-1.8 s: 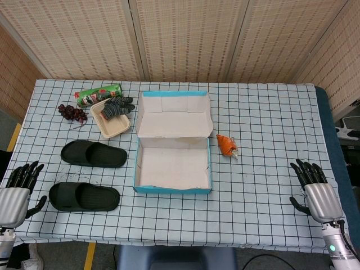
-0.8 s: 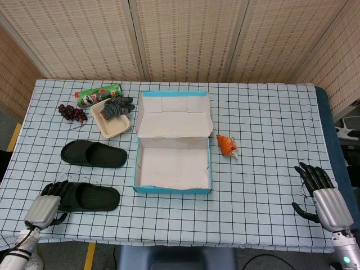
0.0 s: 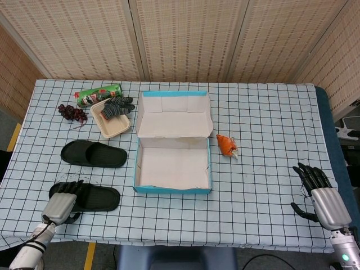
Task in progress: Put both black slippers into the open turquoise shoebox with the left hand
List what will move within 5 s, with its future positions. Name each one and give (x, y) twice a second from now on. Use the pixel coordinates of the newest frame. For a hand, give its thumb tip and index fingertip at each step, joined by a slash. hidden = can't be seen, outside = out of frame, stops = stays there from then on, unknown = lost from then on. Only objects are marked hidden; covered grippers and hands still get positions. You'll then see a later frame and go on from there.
black slipper: (84, 197) (84, 197) (84, 197) (83, 194) (80, 183) (98, 168) (147, 160) (175, 159) (174, 155) (167, 158) (169, 161)
left robot hand: (79, 214)/(89, 184) (81, 213)/(91, 184) (82, 212)/(92, 182) (81, 209)/(87, 180) (79, 198)/(80, 169) (97, 184)/(96, 155) (142, 176)/(147, 147) (168, 174)/(175, 144) (169, 170)/(175, 141) (164, 172)/(170, 145) (165, 176)/(176, 146)

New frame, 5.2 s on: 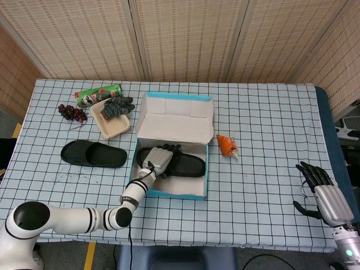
black slipper: (93, 154) (93, 154) (93, 154) (93, 154) (93, 154) (93, 154) (93, 154) (92, 154) (90, 151) (85, 141) (89, 138)
left robot hand: (166, 177)/(181, 146) (165, 174)/(181, 144) (161, 169)/(179, 141) (123, 158)/(132, 127) (89, 163)/(95, 133) (92, 168)/(97, 141) (91, 168)/(98, 141) (88, 168)/(94, 143) (84, 165)/(89, 141) (79, 157)/(83, 131) (81, 156)/(84, 128)

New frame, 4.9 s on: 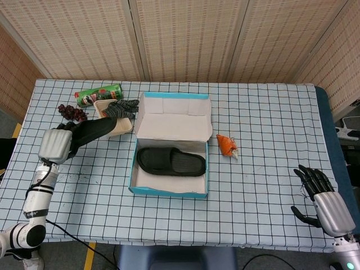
black slipper: (82, 134) (116, 150) (149, 164) (160, 176) (166, 181) (169, 180) (164, 182) (162, 185) (162, 186) (160, 191) (160, 191)
open turquoise shoebox: (172, 145) (172, 145) (172, 145) (171, 145) (170, 146) (172, 147) (169, 148) (168, 149) (167, 150) stops
left robot hand: (75, 153)/(78, 125) (105, 166)/(110, 139) (138, 175)/(147, 149) (146, 187)/(158, 162) (153, 189)/(166, 168) (154, 186)/(169, 165) (152, 187)/(165, 167) (154, 189)/(165, 170) (155, 189)/(165, 171) (153, 193)/(163, 176) (153, 193)/(163, 176)
right robot hand: (292, 207)/(294, 170) (289, 209)/(290, 171) (291, 208)/(292, 170) (289, 208)/(290, 171) stops

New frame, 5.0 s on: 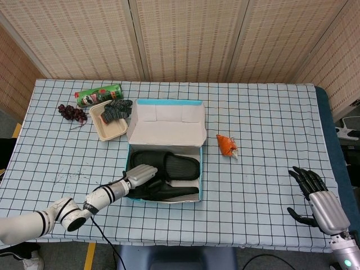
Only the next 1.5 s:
left robot hand: (153, 193)/(163, 176) (152, 192)/(163, 172) (148, 190)/(166, 159) (116, 176)/(127, 148)

